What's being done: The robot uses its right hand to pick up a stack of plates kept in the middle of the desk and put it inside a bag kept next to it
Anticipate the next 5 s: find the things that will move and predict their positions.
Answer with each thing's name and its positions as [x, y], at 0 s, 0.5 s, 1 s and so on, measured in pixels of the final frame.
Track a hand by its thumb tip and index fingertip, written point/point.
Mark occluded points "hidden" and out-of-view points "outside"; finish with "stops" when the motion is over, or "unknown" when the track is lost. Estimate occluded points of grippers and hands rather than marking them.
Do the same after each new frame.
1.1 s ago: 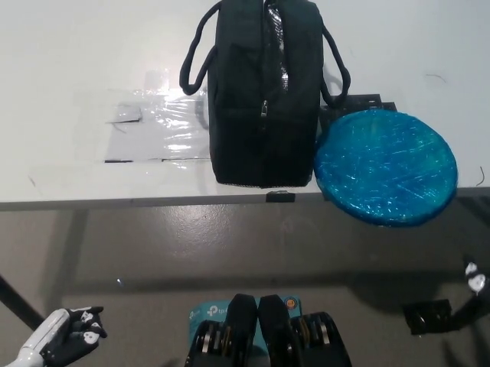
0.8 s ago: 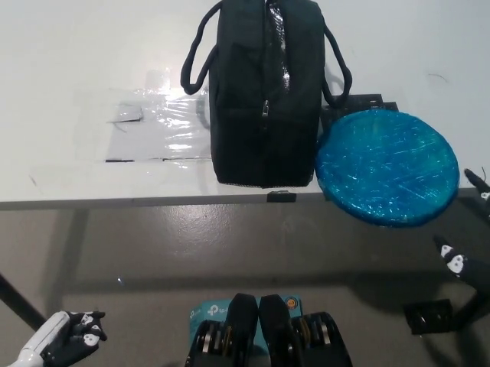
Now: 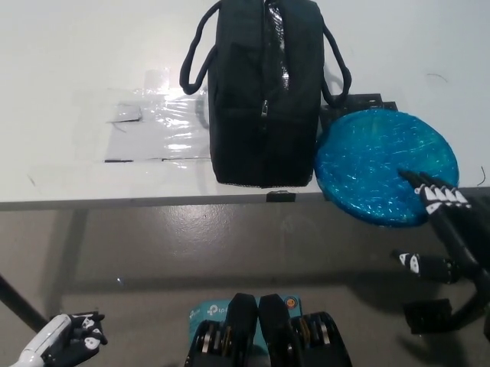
blue wrapped stack of plates: [386, 167] [387, 167] [381, 167] [393, 157] [410, 133] [434, 123] [471, 117] [460, 83] [404, 19] [348, 5] [311, 21]
left robot hand: [103, 317]/[106, 343] [102, 307]/[105, 334] [102, 302]/[105, 330] [104, 307]/[107, 334] [106, 310]/[109, 339] [103, 313]/[106, 341] [104, 314]/[107, 341] [103, 319]/[106, 346] [98, 334]/[103, 358] [94, 349]/[100, 365] [97, 346]/[102, 365]
right robot hand: [393, 254]/[400, 172] [389, 242]/[379, 172] [380, 255]/[363, 201] [396, 205]/[381, 167] [411, 162]/[402, 124] [441, 136]/[447, 101] outside outside [452, 15]/[465, 0] [392, 0]/[399, 0] [338, 0]/[353, 0]

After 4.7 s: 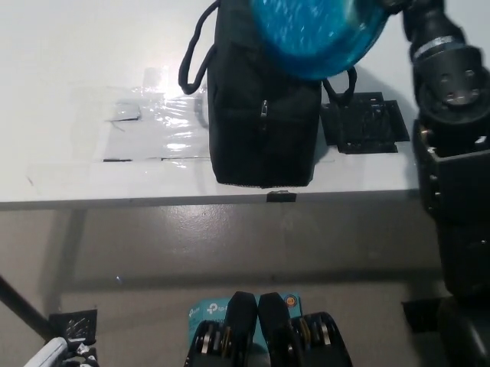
blue wrapped stack of plates: [320, 9] [304, 28] [286, 41] [270, 47] [265, 59] [267, 60] [264, 59] stops
left robot hand: [95, 349]/[100, 365] [98, 344]/[103, 365] [101, 340]/[106, 365] [105, 341]/[109, 365] [111, 344]/[113, 365] [112, 345]/[114, 365] [114, 349]/[116, 365] stops
right robot hand: [365, 0]/[371, 0] [320, 0]/[341, 0] [283, 0]/[312, 0] [268, 9]/[290, 1] [259, 27]/[272, 5] [259, 26]/[272, 1] [254, 5]/[280, 0] [311, 22]/[365, 0] [384, 125]/[442, 81] [439, 284]/[458, 239] [416, 347]/[446, 293]

